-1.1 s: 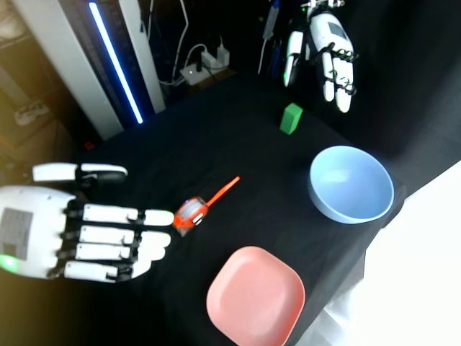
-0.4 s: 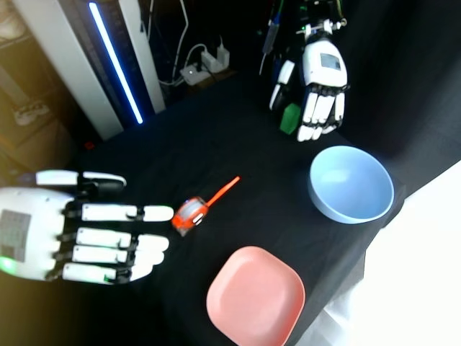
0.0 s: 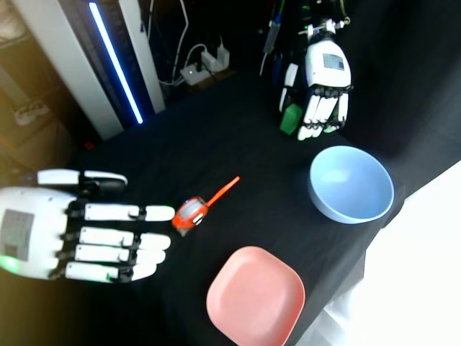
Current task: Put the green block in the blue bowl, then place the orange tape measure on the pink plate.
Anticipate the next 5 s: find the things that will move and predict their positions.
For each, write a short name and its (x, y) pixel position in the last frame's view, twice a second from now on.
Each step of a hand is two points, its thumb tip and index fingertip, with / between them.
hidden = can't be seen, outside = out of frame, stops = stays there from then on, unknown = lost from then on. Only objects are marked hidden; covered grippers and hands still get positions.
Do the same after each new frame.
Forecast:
green block: (291, 119) (297, 120) (333, 118) (336, 142) (339, 167) (342, 191) stops
orange tape measure: (192, 214) (192, 214) (192, 214) (192, 214) (192, 214) (192, 214) (192, 214) (192, 214) (191, 214) (187, 215) (187, 231)
left robot hand: (127, 182)/(174, 213) (127, 182)/(174, 214) (128, 182)/(175, 215) (133, 178)/(182, 208) (138, 173)/(188, 201) (143, 169)/(194, 194) (153, 182)/(206, 197) (173, 196)/(218, 200) (180, 205)/(214, 206) (178, 205)/(212, 208) (181, 215)/(218, 229)
right robot hand: (282, 110)/(301, 138) (289, 110)/(295, 133) (321, 110)/(334, 125) (311, 113)/(333, 131) (301, 116)/(332, 137) (291, 119)/(331, 143) (270, 90)/(305, 111) (279, 91)/(314, 107) (277, 89)/(312, 108) stops

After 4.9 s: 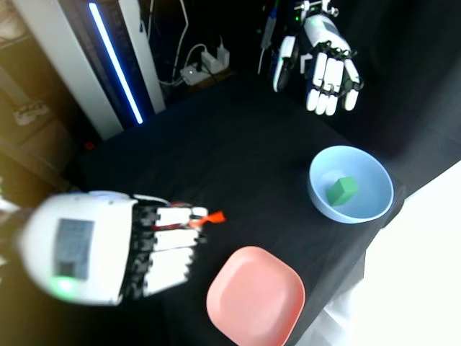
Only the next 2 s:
orange tape measure: (175, 222) (236, 267) (256, 270) (269, 281) (269, 281)
left robot hand: (170, 205)/(205, 215) (223, 255)/(268, 284) (239, 244)/(310, 293) (234, 182)/(335, 228) (149, 122)/(197, 164)
right robot hand: (276, 91)/(310, 109) (277, 89)/(310, 108) (279, 93)/(309, 110) (278, 88)/(313, 103) (259, 51)/(319, 50)

